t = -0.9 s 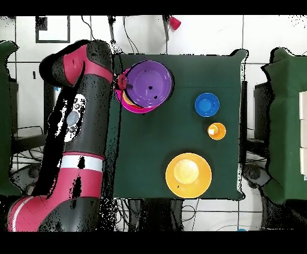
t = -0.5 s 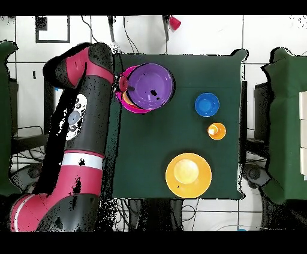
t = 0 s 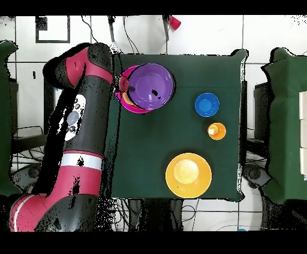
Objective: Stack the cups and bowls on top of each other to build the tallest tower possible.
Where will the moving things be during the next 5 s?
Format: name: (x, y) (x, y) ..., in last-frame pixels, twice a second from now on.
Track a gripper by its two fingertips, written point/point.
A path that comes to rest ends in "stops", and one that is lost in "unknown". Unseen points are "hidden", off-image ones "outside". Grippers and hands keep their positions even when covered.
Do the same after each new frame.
purple bowl: (151, 87) (151, 81) (149, 77) (150, 77) (149, 77) (149, 77) (148, 78) stops
gripper: (132, 89)/(132, 89) (131, 83)/(131, 83) (129, 79)/(129, 79) (130, 78)/(130, 78) (130, 78)/(130, 78) (129, 78)/(129, 78) stops

